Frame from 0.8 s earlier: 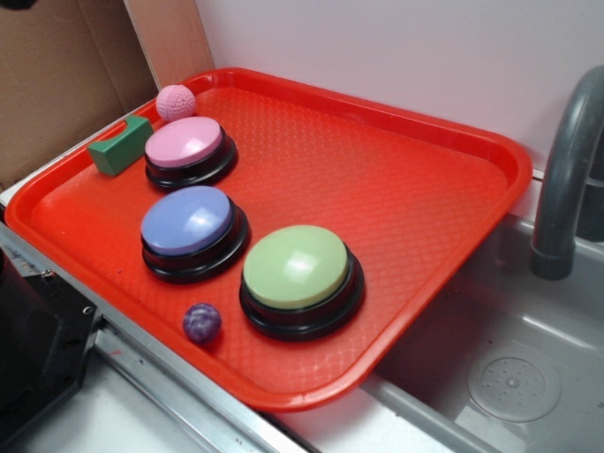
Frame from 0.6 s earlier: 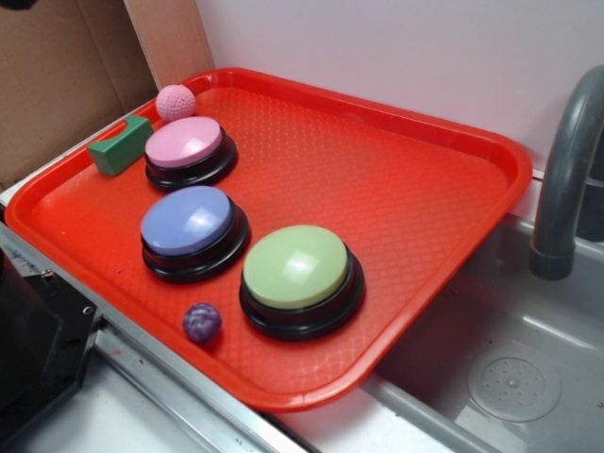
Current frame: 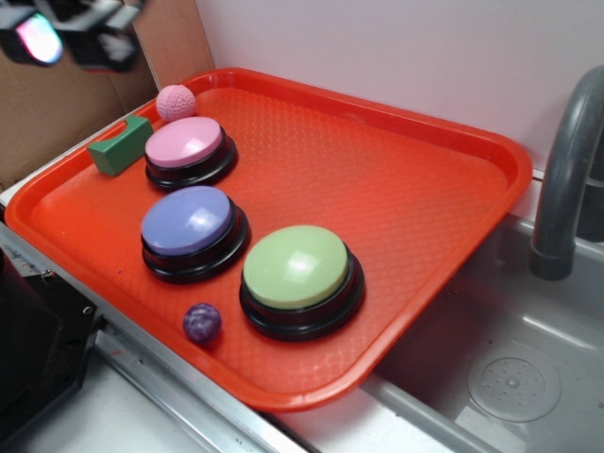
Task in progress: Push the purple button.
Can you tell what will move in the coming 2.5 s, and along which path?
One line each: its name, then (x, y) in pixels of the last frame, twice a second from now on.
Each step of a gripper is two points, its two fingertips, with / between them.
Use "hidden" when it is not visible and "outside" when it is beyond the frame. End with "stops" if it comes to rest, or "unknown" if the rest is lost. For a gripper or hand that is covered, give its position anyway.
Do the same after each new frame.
robot's right gripper: (70, 80)/(130, 87) (158, 127)/(233, 119) (153, 203)/(220, 211) (170, 195)/(229, 220) (162, 198)/(221, 222) (128, 161)/(188, 188)

